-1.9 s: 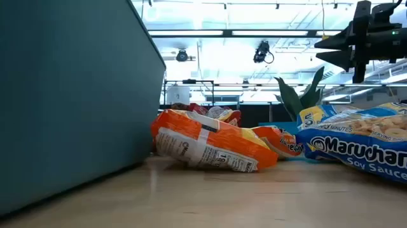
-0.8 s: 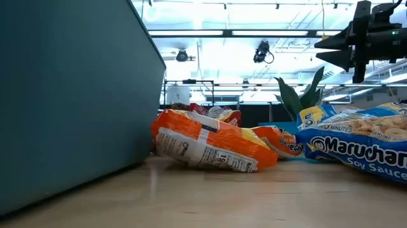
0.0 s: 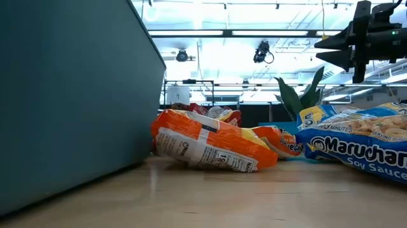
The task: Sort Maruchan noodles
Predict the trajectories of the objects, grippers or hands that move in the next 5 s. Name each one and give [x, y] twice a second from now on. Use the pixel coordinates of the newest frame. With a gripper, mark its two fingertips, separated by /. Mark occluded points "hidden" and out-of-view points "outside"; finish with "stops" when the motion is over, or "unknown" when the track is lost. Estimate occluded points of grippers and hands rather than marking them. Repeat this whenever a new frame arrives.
red Maruchan noodle packet: [207, 118] [207, 118] [207, 118] [207, 118] [207, 118] [207, 118] [207, 118] [204, 118] [226, 99] [248, 105] [270, 113]
robot's left gripper: [80, 42]/[77, 39] [84, 41]/[82, 37] [99, 46]/[97, 43] [98, 25]/[97, 22] [97, 11]/[95, 9] [106, 34]/[106, 33] [107, 45]/[106, 44] stops
robot's right gripper: [314, 46]/[315, 55] [314, 46]/[316, 55] [316, 30]/[314, 43] [316, 19]/[313, 31] [278, 37]/[278, 46] [234, 74]/[237, 76] [209, 100]/[214, 100] [213, 118]/[214, 118] [224, 85]/[225, 85] [273, 77]/[273, 77] [283, 101]/[283, 101]

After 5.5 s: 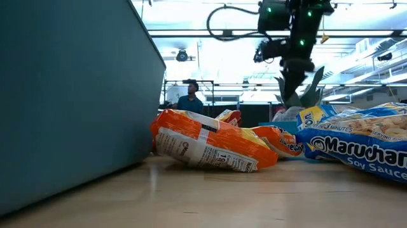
red Maruchan noodle packet: [293, 122] [296, 126] [298, 129] [298, 129] [298, 129] [298, 129] [298, 129] [298, 129] hidden hidden hidden
red Maruchan noodle packet: [226, 125] [226, 125] [226, 125] [226, 127] [237, 104] [258, 94] [277, 101] [284, 115] [289, 118] [301, 118] [308, 116]
robot's right gripper: [284, 98]/[283, 97] [242, 86]/[242, 88] [229, 111]/[221, 106] [228, 122]/[225, 120] [239, 96]/[239, 96] [265, 62]/[265, 62] [279, 92]/[279, 92] [298, 114]/[298, 113] [306, 110]/[305, 108] [288, 122]/[290, 120] [255, 93]/[257, 93]

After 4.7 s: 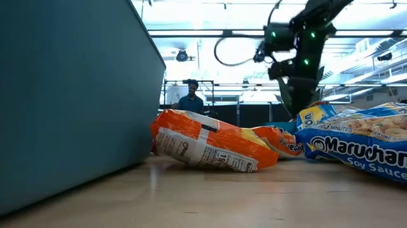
red Maruchan noodle packet: hidden hidden hidden hidden [244, 91] [275, 93] [289, 109] [289, 115] [290, 111] stops
robot's right gripper: [290, 116]/[292, 114] [238, 99]/[239, 98] [205, 135]/[202, 127] [204, 131]/[204, 130] [237, 83]/[237, 83] [283, 74]/[283, 74] [298, 109]/[298, 109] [301, 100]/[302, 100] [271, 71]/[274, 71] [210, 61]/[211, 65] [163, 99]/[165, 102]

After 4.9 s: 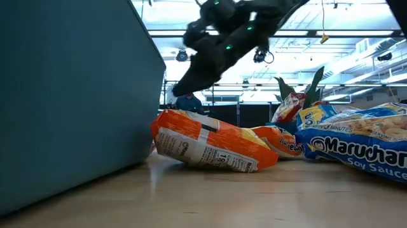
red Maruchan noodle packet: [167, 141] [167, 141] [165, 143] [176, 134] [231, 96] [283, 71] [317, 69] [322, 79] [333, 93] [322, 108] [322, 107]
robot's right gripper: [171, 91]/[172, 95] [147, 132]/[151, 132] [150, 150]/[151, 150] [180, 115]/[180, 115] [230, 68]/[230, 68] [287, 41]/[287, 41] [314, 51]/[314, 51] [316, 55]/[316, 55] [322, 73]/[322, 73] [311, 104]/[310, 103] [316, 96]/[315, 93]

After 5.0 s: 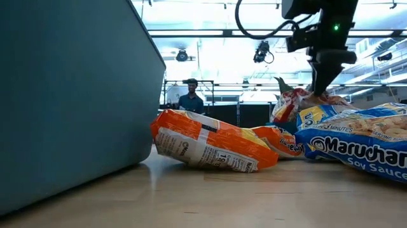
red Maruchan noodle packet: [287, 109] [285, 110] [284, 109] [283, 109] [279, 110] [277, 110] stops
red Maruchan noodle packet: [322, 107] [324, 111] [325, 114] [324, 114] [317, 114] [314, 115] [310, 115] stops
teal plastic bin: [302, 137] [302, 137] [302, 137] [301, 137] [298, 137] [296, 137] stops
robot's left gripper: [100, 51]/[100, 50] [100, 49]/[100, 49] [101, 48]/[100, 48] [101, 48]/[101, 48] [102, 47]/[102, 46] [102, 47]/[102, 47] [102, 47]/[102, 47] [115, 58]/[115, 57] [151, 55]/[151, 55] [200, 72]/[200, 70] [241, 112]/[237, 112]
robot's right gripper: [316, 96]/[315, 93] [332, 109]/[332, 105] [346, 110]/[341, 105] [363, 106]/[362, 99] [328, 114]/[326, 106] [329, 127]/[324, 121] [321, 104]/[319, 99] [275, 74]/[277, 74] [260, 73]/[261, 74] [286, 60]/[286, 62] [292, 52]/[296, 56]

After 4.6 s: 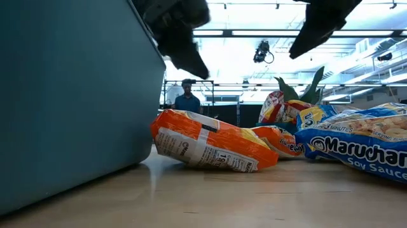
orange Maruchan noodle packet: [266, 142] [266, 143] [266, 144] [266, 145] [266, 145] [263, 142] [245, 125] [227, 108] [204, 81] [163, 71] [146, 118]
robot's left gripper: [209, 79]/[208, 76] [245, 122]/[239, 125] [249, 132]/[245, 139] [246, 134]/[246, 135] [246, 124]/[244, 127] [259, 135]/[254, 148] [252, 146]/[252, 146] [244, 104]/[244, 104] [203, 53]/[203, 53] [167, 45]/[167, 45] [150, 75]/[150, 75]
robot's right gripper: [290, 54]/[291, 59] [292, 52]/[296, 56] [291, 49]/[294, 54] [289, 47]/[293, 53] [289, 46]/[292, 52] [287, 48]/[290, 54] [287, 48]/[290, 54] [287, 48]/[290, 54] [287, 48]/[290, 53] [285, 46]/[288, 51] [284, 44]/[286, 50]

